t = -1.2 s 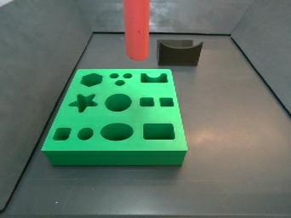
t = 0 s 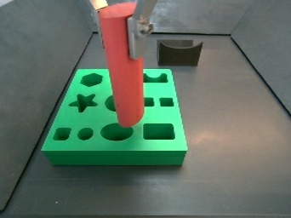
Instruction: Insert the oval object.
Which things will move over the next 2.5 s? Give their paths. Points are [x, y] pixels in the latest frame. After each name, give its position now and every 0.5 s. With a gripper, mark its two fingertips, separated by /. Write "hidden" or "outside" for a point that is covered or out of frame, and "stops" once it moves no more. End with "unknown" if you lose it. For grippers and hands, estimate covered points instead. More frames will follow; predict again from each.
red oval peg: [125, 67] [117, 81] [113, 85] [110, 92] [110, 103] [110, 114]
robot gripper: [138, 57]/[107, 47] [124, 75]/[108, 58] [112, 82]/[112, 61] [100, 91]/[112, 69] [100, 103]/[113, 81] [100, 115]/[113, 92]

